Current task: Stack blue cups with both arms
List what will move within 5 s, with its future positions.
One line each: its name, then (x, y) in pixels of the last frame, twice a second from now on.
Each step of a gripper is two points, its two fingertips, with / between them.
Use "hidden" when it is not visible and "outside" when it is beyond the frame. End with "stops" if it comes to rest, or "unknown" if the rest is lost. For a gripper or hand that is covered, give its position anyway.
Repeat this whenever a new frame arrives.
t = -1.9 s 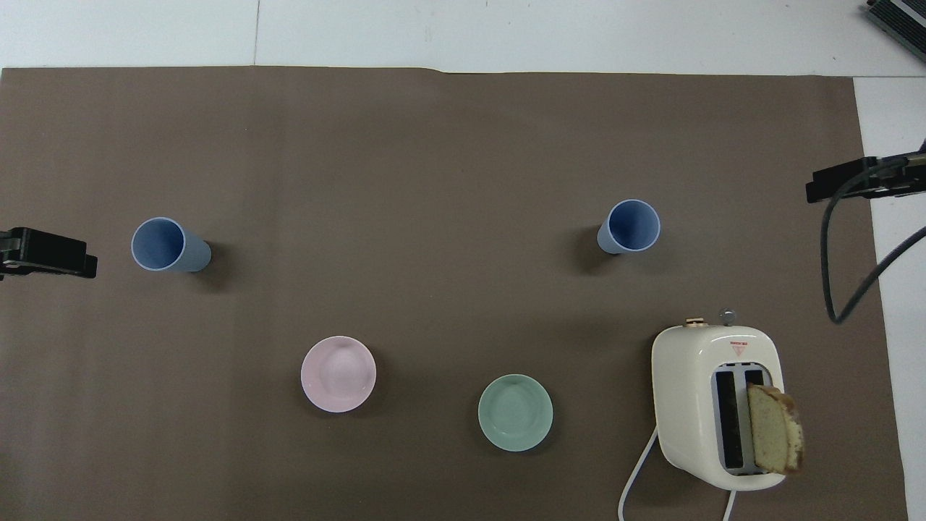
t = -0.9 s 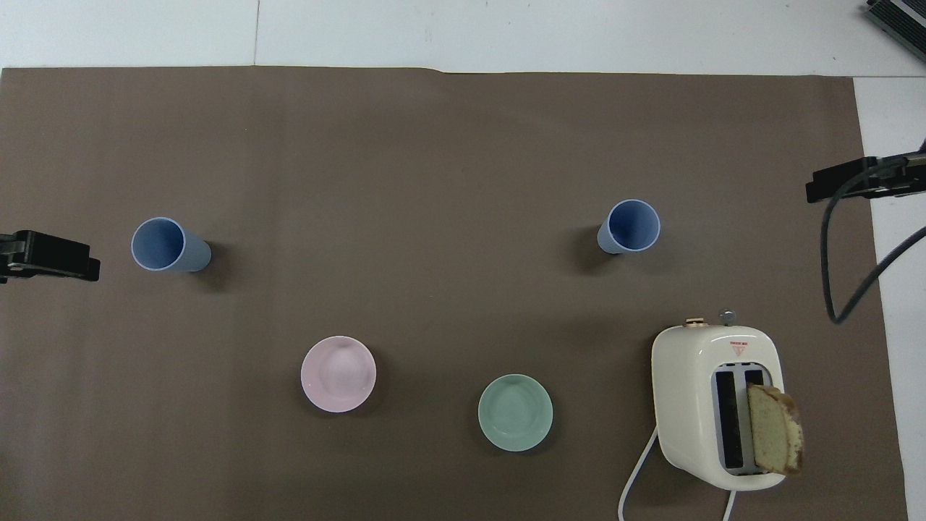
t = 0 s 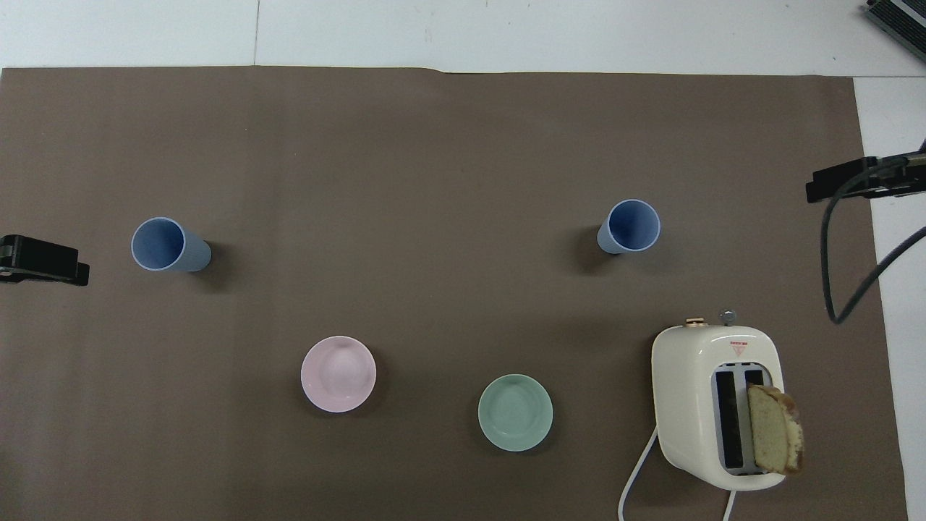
blue cup: (171, 246) (171, 246) (171, 246) (171, 246) (171, 246) (169, 241) (154, 204) (300, 208) (395, 222) (425, 248) (431, 253)
robot's left gripper: (78, 274)/outside (66, 256)/outside (89, 244)/(25, 262) (158, 246)/(106, 268) (161, 252)/(124, 267) (145, 245)/(142, 246) (124, 215)/(121, 216) (283, 220)/(280, 221) (391, 242)/(388, 243) (404, 257)/(401, 258) (412, 262)/(410, 263)

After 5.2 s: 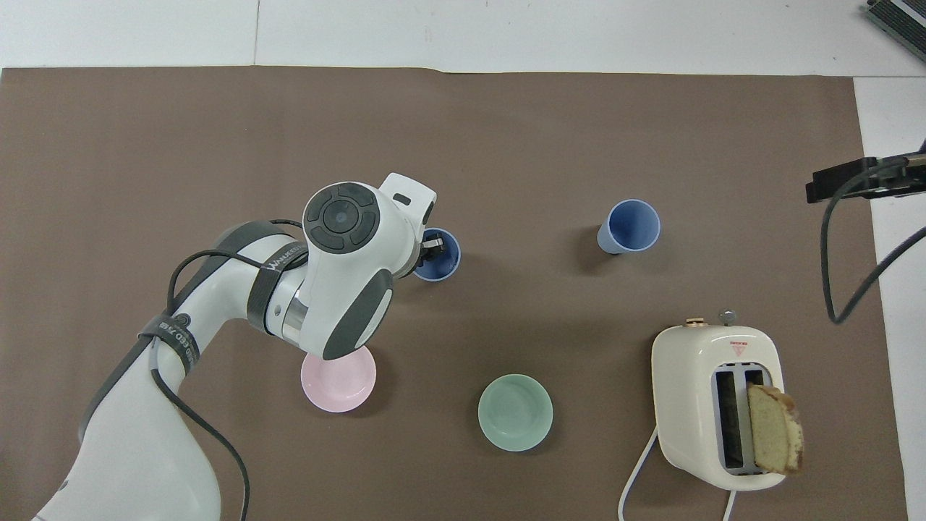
blue cup: (629, 227) (629, 227) (629, 227) (629, 227) (629, 227) (629, 227) (629, 227) (629, 227) (628, 227) (629, 221) (612, 201)
robot's left gripper: (416, 259)/(404, 264) (385, 234)/(330, 251) (263, 248)/(196, 254) (166, 262)/(95, 258) (115, 270)/(34, 263) (95, 273)/(9, 267) (80, 280)/outside stops
robot's right gripper: (896, 187)/(814, 192) (896, 187)/(814, 192) (894, 186)/(812, 193) (869, 196)/(789, 203) (781, 216)/(715, 224) (721, 211)/(665, 220) (698, 213)/(646, 221) (683, 217)/(634, 226) (660, 223)/(638, 227) (651, 219)/(648, 220) (637, 199)/(634, 199)

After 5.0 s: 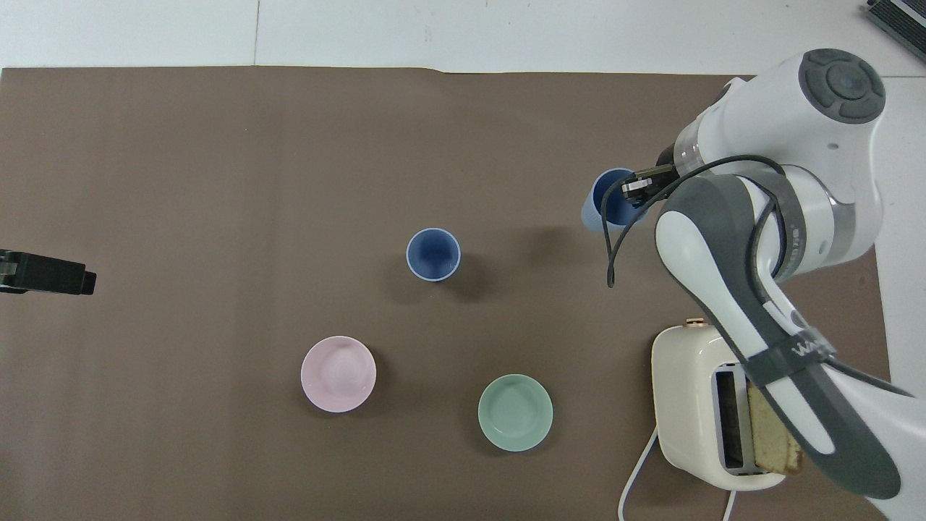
blue cup: (613, 201) (533, 207) (461, 226) (435, 232) (430, 241) (431, 247) stops
robot's right gripper: (638, 199)/(635, 199) (559, 209)/(556, 209) (491, 229)/(488, 229) (466, 233)/(463, 233) (457, 242)/(454, 242) (459, 249)/(456, 249) (462, 251)/(459, 251) (472, 248)/(452, 249) (526, 210)/(468, 210) (636, 180)/(573, 179) (762, 178)/(693, 180)

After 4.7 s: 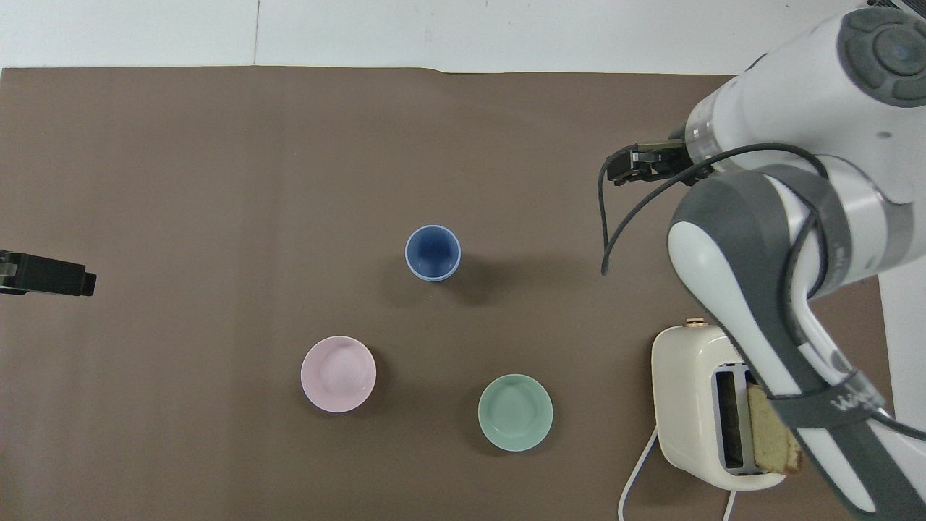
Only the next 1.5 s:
robot's right gripper: (683, 177)/(618, 178) (809, 182)/(737, 187) (858, 194)/(779, 198) (871, 193)/(790, 196)

